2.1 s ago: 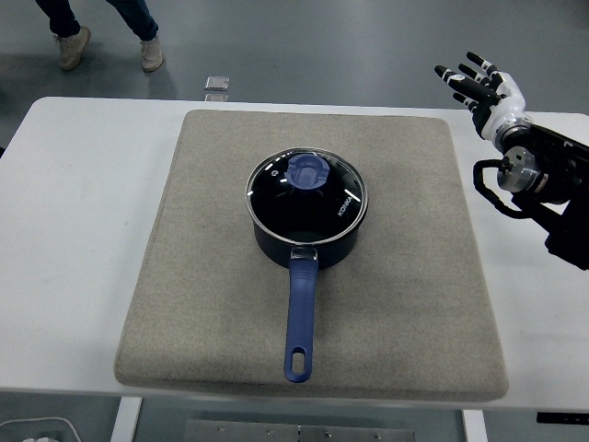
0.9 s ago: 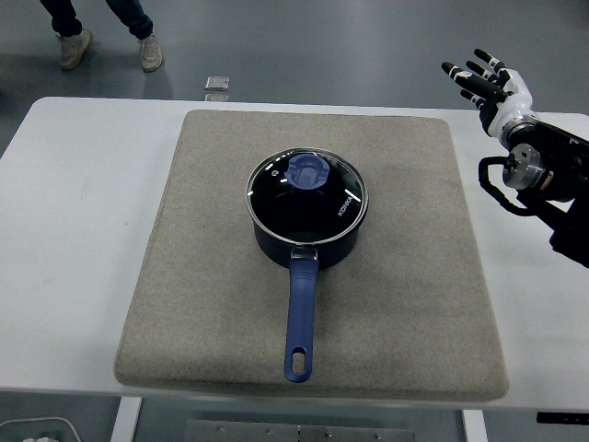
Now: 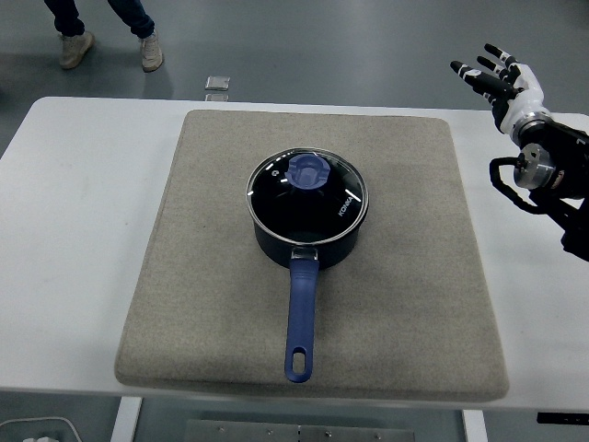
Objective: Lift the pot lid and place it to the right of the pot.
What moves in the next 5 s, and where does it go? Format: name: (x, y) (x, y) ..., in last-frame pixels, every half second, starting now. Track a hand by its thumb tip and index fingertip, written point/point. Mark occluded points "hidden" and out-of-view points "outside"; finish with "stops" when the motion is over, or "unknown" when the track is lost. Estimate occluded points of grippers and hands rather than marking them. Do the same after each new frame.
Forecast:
white and black robot hand: (452, 64)/(486, 46) (459, 57)/(492, 33) (457, 28)/(489, 0) (443, 22)/(464, 0) (422, 19)/(416, 0) (394, 37)/(354, 0) (368, 92)/(308, 18) (348, 120)/(281, 61) (339, 157)/(274, 114) (337, 180)/(273, 149) (336, 191)/(269, 161)

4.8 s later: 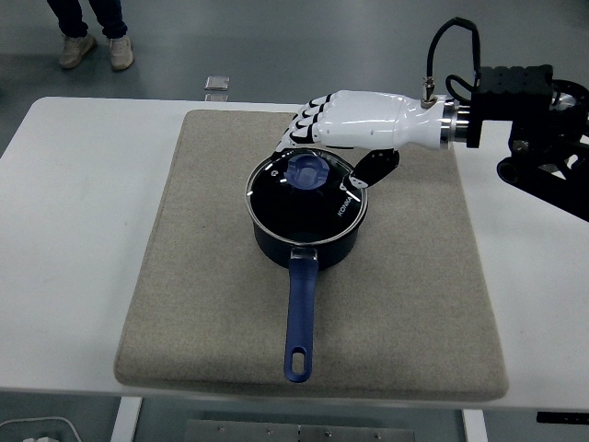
white and black robot hand: (338, 188)/(271, 159) (333, 194)/(268, 163) (330, 198)/(267, 168) (328, 196)/(266, 167) (326, 198)/(266, 169) (323, 200)/(269, 177) (320, 202)/(275, 185) (320, 202)/(278, 189) (318, 200)/(283, 191) (313, 193)/(287, 187) (308, 188)/(284, 182)

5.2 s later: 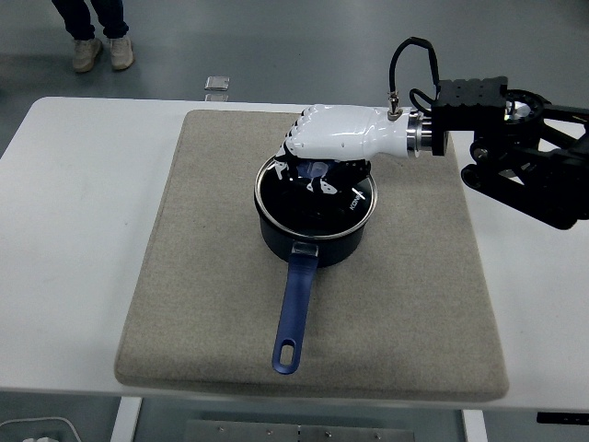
glass lid with blue knob: (316, 192) (316, 195) (316, 192) (316, 192) (314, 191) (313, 192) (313, 192) (316, 191) (321, 186) (323, 182) (322, 180)
white and black robot hand: (305, 188)/(282, 182) (302, 187)/(277, 181) (309, 191)/(247, 157) (320, 201)/(257, 173) (334, 187)/(271, 162) (331, 193)/(273, 171) (328, 195)/(284, 182) (327, 195)/(292, 186) (323, 189)/(294, 183) (319, 181)/(293, 177) (315, 176)/(290, 172)

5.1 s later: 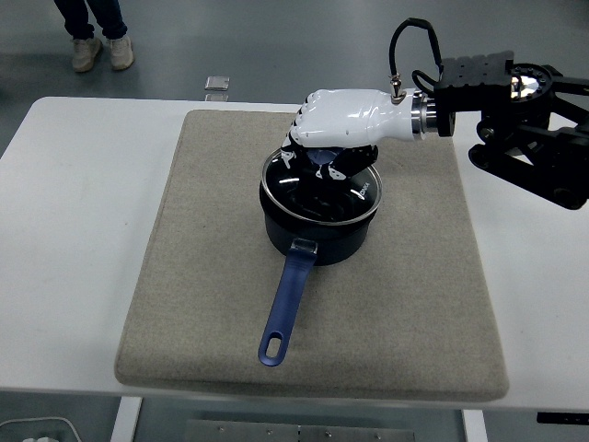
glass lid with blue knob: (322, 180) (323, 190) (322, 189) (321, 188) (320, 188) (316, 186) (313, 184) (316, 184) (318, 186) (323, 170) (329, 151)
white and black robot hand: (314, 175)/(289, 171) (312, 181)/(287, 178) (324, 198)/(261, 174) (338, 194)/(268, 168) (349, 187)/(276, 164) (342, 185)/(274, 170) (336, 183)/(274, 174) (336, 185)/(283, 177) (338, 187)/(291, 180) (343, 172)/(297, 164) (349, 153)/(306, 143)

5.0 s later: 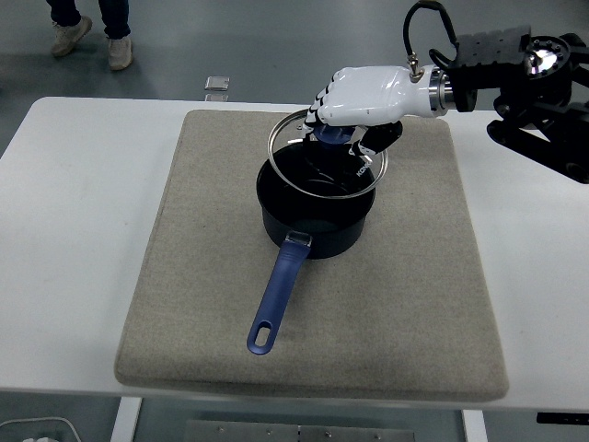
glass lid with blue knob: (329, 151) (378, 111) (431, 123) (441, 159) (436, 188) (439, 204) (438, 213) stops
white and black robot hand: (349, 153)/(306, 143) (386, 109)/(355, 101) (438, 124)/(409, 116) (448, 159)/(418, 152) (444, 187)/(413, 182) (447, 203)/(416, 197) (447, 214)/(418, 206) (443, 216)/(406, 201) (456, 197)/(404, 168) (395, 50)/(391, 37) (427, 4)/(452, 0)

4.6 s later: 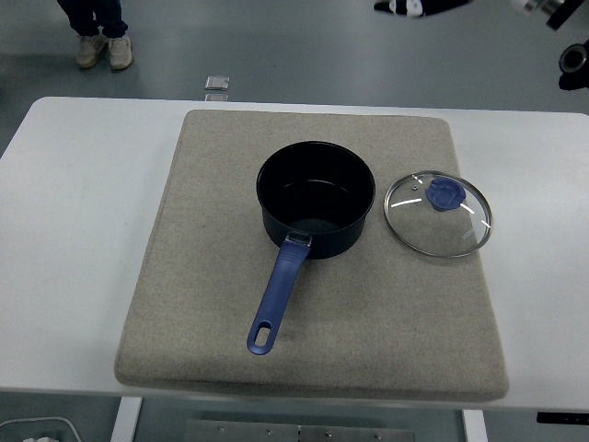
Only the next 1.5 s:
white and black robot hand: (375, 6)/(387, 0) (442, 3)/(472, 0) (495, 5)/(539, 1) (475, 30)/(518, 7)

